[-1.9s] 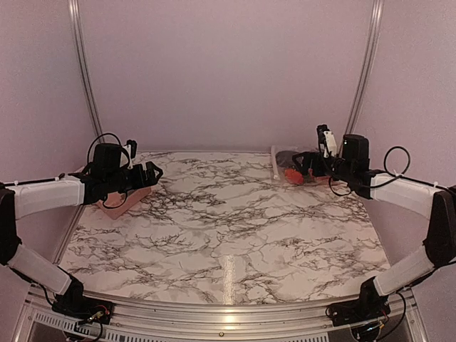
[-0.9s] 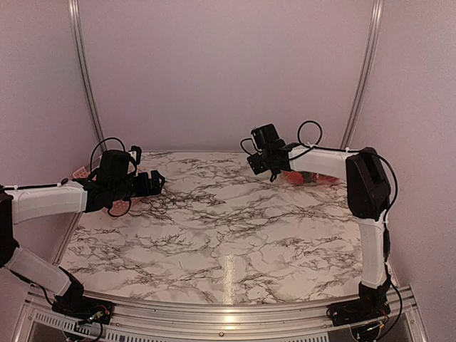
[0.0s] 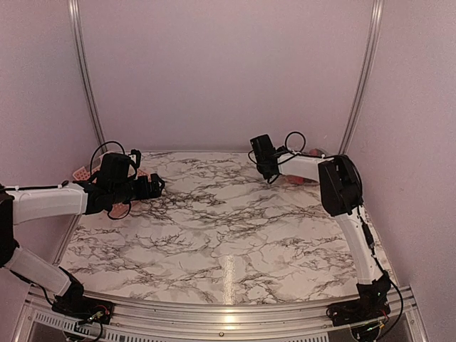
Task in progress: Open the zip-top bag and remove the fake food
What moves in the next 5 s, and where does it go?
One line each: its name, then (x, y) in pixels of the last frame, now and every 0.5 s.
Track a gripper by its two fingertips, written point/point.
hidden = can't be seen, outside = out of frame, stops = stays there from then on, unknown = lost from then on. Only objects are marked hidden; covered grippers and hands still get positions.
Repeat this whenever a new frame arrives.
clear zip-top bag: (303, 167) (302, 167) (286, 168) (255, 176) (232, 186) (226, 197) (222, 205) (221, 206) (224, 208) (217, 205) (212, 203)
red-orange mango: (294, 176) (296, 175) (279, 177) (258, 184) (243, 193) (240, 204) (237, 212) (236, 215) (233, 218) (232, 213) (224, 212)
purple eggplant: hidden hidden hidden hidden (226, 180) (217, 193) (211, 203) (210, 206) (213, 207) (209, 205) (204, 203)
green cucumber: (306, 173) hidden hidden hidden (224, 201) (220, 215) (217, 225) (217, 229) (215, 230) (215, 226) (209, 223)
bunch of small red fruit: (316, 164) (314, 171) (295, 176) (250, 184) (218, 195) (211, 213) (207, 226) (207, 228) (207, 224) (207, 230) (202, 227)
round red fruit: hidden hidden (304, 177) hidden hidden hidden hidden hidden (252, 221) hidden hidden
robot's left gripper: (140, 187)/(164, 183) (140, 186)/(163, 182) (136, 185)/(160, 180) (133, 174)/(156, 173) (133, 156)/(152, 161) (162, 160)/(176, 189) (189, 175)/(195, 194) (194, 168)/(198, 181) (199, 175)/(200, 176) (191, 165)/(191, 165) (184, 162)/(184, 162)
robot's right gripper: (282, 163)/(291, 155) (286, 161)/(286, 161) (261, 157)/(261, 157) (248, 150)/(248, 150) (233, 161)/(233, 161) (228, 175)/(228, 175) (226, 179)/(226, 179) (225, 183)/(225, 183) (225, 184)/(225, 184) (239, 168)/(242, 150) (256, 181)/(269, 159)

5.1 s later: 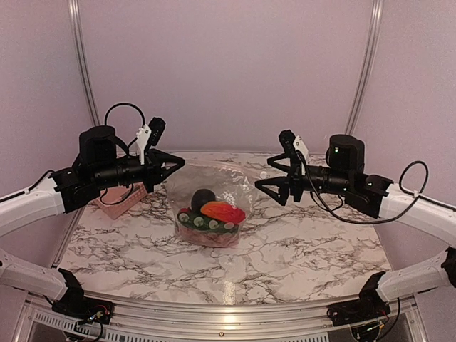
clear zip-top bag: (211, 203) (209, 202) (208, 202) (205, 203) (203, 205) (204, 206) (204, 207) (204, 210) (211, 207) (222, 205) (231, 204)
red-orange mango: (223, 212) (221, 211) (220, 211) (221, 211) (223, 211) (222, 212) (222, 213) (222, 216) (228, 213) (236, 211) (244, 210)
purple eggplant: (203, 202) (202, 200) (201, 200) (201, 203) (203, 205) (204, 205) (205, 206) (205, 208) (210, 206) (219, 204) (227, 203)
green cucumber: (207, 223) (205, 221) (204, 221) (206, 224) (208, 228) (208, 229) (208, 229) (207, 232) (213, 229) (222, 227) (230, 225)
bunch of small red fruit: (201, 226) (200, 225) (199, 224) (198, 224) (200, 224) (201, 224) (201, 224) (201, 226) (206, 225) (214, 223) (221, 221)
robot's left gripper: (184, 162)/(184, 162) (179, 158)/(179, 158) (178, 158)/(178, 158) (172, 152)/(178, 159) (211, 135)/(216, 152) (242, 159)/(245, 174) (251, 169)/(253, 177) (246, 174)/(247, 177) (221, 170)/(223, 174) (200, 167)/(201, 170) (180, 164)/(182, 168)
robot's right gripper: (256, 184)/(268, 162) (252, 187)/(255, 176) (252, 184)/(252, 182) (250, 180)/(250, 179) (242, 179)/(242, 179) (242, 181)/(242, 181) (242, 181)/(242, 181) (242, 185)/(242, 185) (249, 181)/(249, 181) (262, 177)/(262, 176) (272, 176)/(272, 176)

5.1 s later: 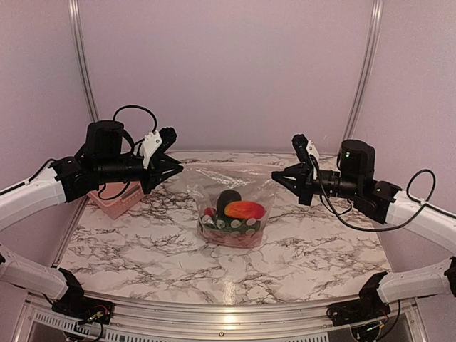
clear zip-top bag: (232, 204) (231, 208) (231, 218) (231, 224) (231, 226) (231, 226) (231, 226) (234, 219) (248, 204) (273, 198) (271, 203)
red-orange mango: (245, 210) (242, 216) (242, 225) (242, 231) (242, 232) (242, 232) (242, 232) (244, 226) (256, 215) (280, 210) (263, 213)
purple eggplant: (229, 203) (228, 206) (227, 213) (227, 220) (227, 222) (227, 222) (227, 221) (228, 215) (242, 202) (274, 194) (273, 191)
green cucumber: (231, 225) (227, 230) (223, 237) (224, 241) (224, 242) (224, 242) (224, 242) (227, 237) (240, 225) (264, 214) (272, 217)
bunch of small red fruit: (222, 221) (221, 222) (222, 226) (224, 228) (225, 228) (225, 228) (225, 228) (225, 226) (240, 218) (285, 207) (288, 210)
round red fruit: hidden hidden hidden (245, 225) (245, 225) (245, 225) (245, 225) (245, 224) hidden (310, 202) (301, 209)
robot's left gripper: (180, 165)/(181, 168) (186, 174)/(188, 178) (194, 194)/(194, 197) (195, 200)/(195, 203) (195, 198)/(195, 201) (195, 198)/(195, 201) (195, 197)/(195, 201) (195, 193)/(195, 197) (176, 153)/(198, 185) (164, 156)/(191, 164) (181, 190)/(200, 188)
robot's right gripper: (273, 176)/(273, 176) (260, 193)/(264, 182) (264, 170)/(269, 152) (233, 192)/(236, 179) (232, 195)/(235, 185) (227, 203)/(229, 195) (227, 204)/(228, 199) (224, 201)/(224, 201) (261, 150)/(261, 150) (275, 150)/(275, 150) (229, 175)/(229, 175)

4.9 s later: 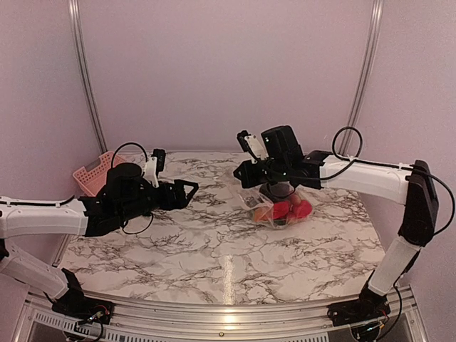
clear zip-top bag: (272, 202) (258, 204) (258, 207) (254, 210) (250, 213) (247, 214) (247, 214) (250, 217) stops
red-orange mango: (265, 213) (247, 214) (247, 214) (242, 217) (237, 220) (231, 220) (230, 221) (233, 226) stops
purple eggplant: (275, 191) (257, 192) (260, 194) (256, 197) (252, 199) (251, 200) (251, 200) (249, 202) stops
green cucumber: (274, 217) (255, 219) (256, 220) (254, 221) (252, 221) stops
bunch of small red fruit: (290, 209) (273, 211) (274, 212) (271, 213) (269, 213) stops
round red fruit: (303, 209) (287, 214) stops
robot's left gripper: (176, 187)/(197, 186) (207, 200)/(217, 196) (225, 194)/(228, 192) (209, 206)/(209, 206) (202, 221)/(203, 221) (187, 219)/(195, 218) (198, 207)/(209, 214) (220, 219)/(227, 220) (221, 223)/(227, 220) (221, 227)/(228, 222) (223, 227)/(231, 221)
robot's right gripper: (234, 174)/(234, 174) (218, 171)/(218, 171) (219, 172)/(219, 172) (228, 176)/(229, 176) (231, 189)/(231, 189) (220, 194)/(220, 194) (219, 195)/(219, 195) (222, 200)/(222, 200) (222, 193)/(231, 190) (263, 179)/(277, 177) (273, 198)/(285, 198)

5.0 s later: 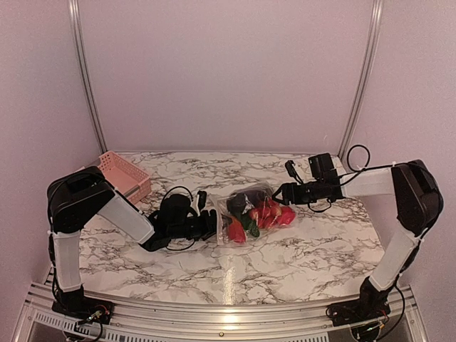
clear zip-top bag: (253, 214) (252, 214) (251, 217) (251, 219) (251, 221) (249, 222) stops
red-orange mango: (234, 229) (235, 231) (232, 234) (219, 230) (196, 217) (148, 179) (123, 169) (121, 168) (123, 172) stops
purple eggplant: (246, 202) (242, 203) (242, 204) (242, 208) (237, 216) (237, 216) (236, 216) stops
green cucumber: (249, 222) (247, 221) (244, 225) (245, 227) (249, 231) stops
round red fruit: (286, 215) (284, 216) (284, 221) (288, 225) (292, 227) stops
small dark green vegetable: (264, 194) (264, 192) (269, 195) (273, 198) (277, 201) stops
robot's left gripper: (223, 227)/(231, 221) (227, 228)/(237, 222) (230, 228)/(240, 222) (217, 225)/(224, 221) (194, 210)/(202, 205) (143, 172)/(150, 166) (114, 165)/(121, 158) (113, 169)/(119, 162) (113, 169)/(122, 159) (110, 160)/(119, 149) (150, 185)/(159, 177)
robot's right gripper: (273, 198)/(285, 198) (273, 199)/(273, 199) (272, 204)/(272, 204) (281, 207)/(281, 207) (287, 208)/(287, 208) (287, 207)/(287, 207) (286, 207)/(286, 207) stops

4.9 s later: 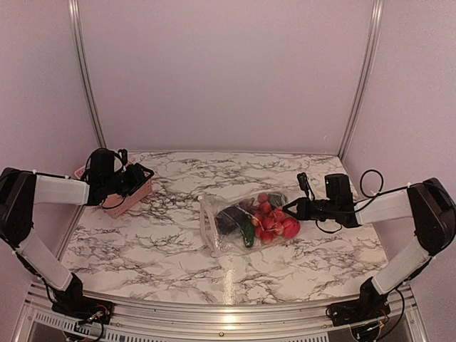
purple eggplant: (234, 217) (233, 217) (233, 217) (233, 217) (233, 217) (233, 216) (225, 216) (203, 220) (173, 200) (135, 170) (125, 171)
robot's left gripper: (144, 181)/(153, 173) (179, 206)/(186, 203) (190, 222)/(198, 226) (209, 216)/(218, 225) (216, 217)/(228, 232) (222, 213)/(232, 226) (214, 216)/(226, 227) (190, 231)/(203, 239) (160, 202)/(174, 205) (126, 173)/(139, 163) (118, 183)/(129, 171)

